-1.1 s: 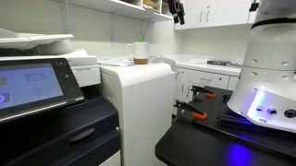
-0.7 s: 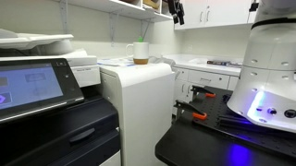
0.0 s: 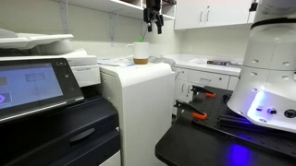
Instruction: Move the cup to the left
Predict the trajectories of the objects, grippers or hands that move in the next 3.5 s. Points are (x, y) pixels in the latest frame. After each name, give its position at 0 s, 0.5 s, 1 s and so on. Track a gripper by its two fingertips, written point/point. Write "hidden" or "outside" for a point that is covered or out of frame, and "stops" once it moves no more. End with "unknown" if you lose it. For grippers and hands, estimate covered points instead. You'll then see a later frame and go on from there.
white mug with cork base: (140, 53) (140, 53) (140, 52) (138, 51) (132, 48) (122, 52) (120, 54) (120, 54)
green marker: (141, 48) (141, 48) (141, 48) (142, 48) (137, 45) (127, 48) (125, 50) (124, 51)
gripper: (159, 34)/(151, 32) (152, 44)/(143, 44) (148, 51)/(145, 51) (145, 50)/(144, 50) (139, 47)/(138, 47) (128, 50)/(127, 50) (128, 49)/(125, 50) (132, 35)/(125, 34)

